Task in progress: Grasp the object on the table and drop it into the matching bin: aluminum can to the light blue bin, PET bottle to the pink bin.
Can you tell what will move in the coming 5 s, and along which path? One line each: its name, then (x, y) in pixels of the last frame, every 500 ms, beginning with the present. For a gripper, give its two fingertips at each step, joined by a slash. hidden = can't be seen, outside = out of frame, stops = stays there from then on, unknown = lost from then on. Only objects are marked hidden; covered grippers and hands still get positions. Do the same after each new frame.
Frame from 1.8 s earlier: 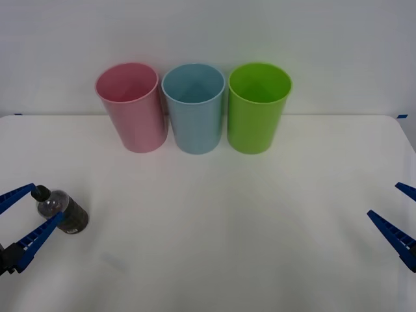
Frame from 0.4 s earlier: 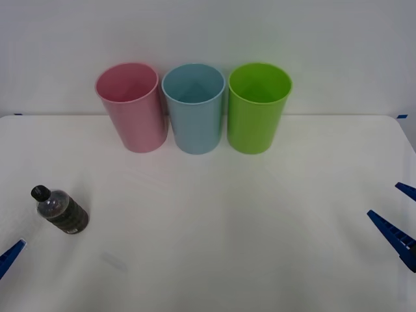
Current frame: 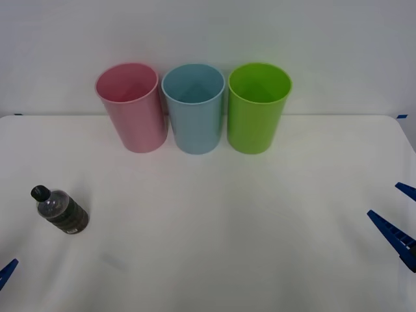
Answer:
PET bottle with black cap: (62, 211) (62, 211) (62, 211) (62, 211) (62, 211) (62, 211) (62, 211) (62, 210) (61, 210) (53, 208) (34, 194)
left gripper: (0, 242)/(16, 260) (0, 247)/(17, 262) (0, 244)/(25, 258) (12, 233)/(43, 247) (23, 222)/(60, 235) (34, 213)/(70, 226) (44, 204)/(80, 216) (54, 197)/(87, 208) (56, 198)/(81, 205) (46, 195)/(71, 203) (27, 181)/(54, 188)

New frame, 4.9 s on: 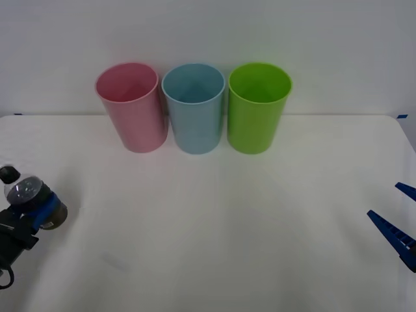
PET bottle with black cap: (34, 200) (33, 161) (31, 123) (41, 82) (68, 53) (89, 36) (103, 31) (113, 40) (130, 82) (137, 108) (135, 114)
left gripper: (27, 186)/(54, 193) (25, 147)/(52, 154) (24, 108)/(51, 114) (33, 71)/(61, 75) (61, 45)/(88, 47) (81, 32)/(107, 32) (94, 28)/(120, 28) (97, 26)/(127, 25) (98, 28)/(132, 26) (81, 42)/(115, 40) (53, 63)/(85, 63)

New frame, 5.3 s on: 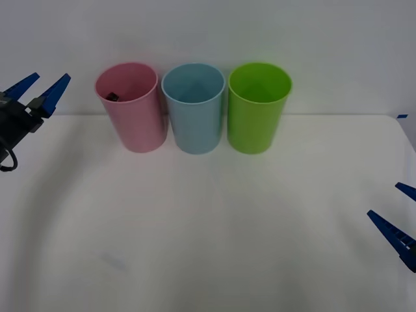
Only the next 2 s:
left gripper: (38, 74)/(68, 75) (21, 114)/(43, 119) (4, 153)/(18, 164) (0, 187)/(8, 203) (0, 210)/(4, 227)

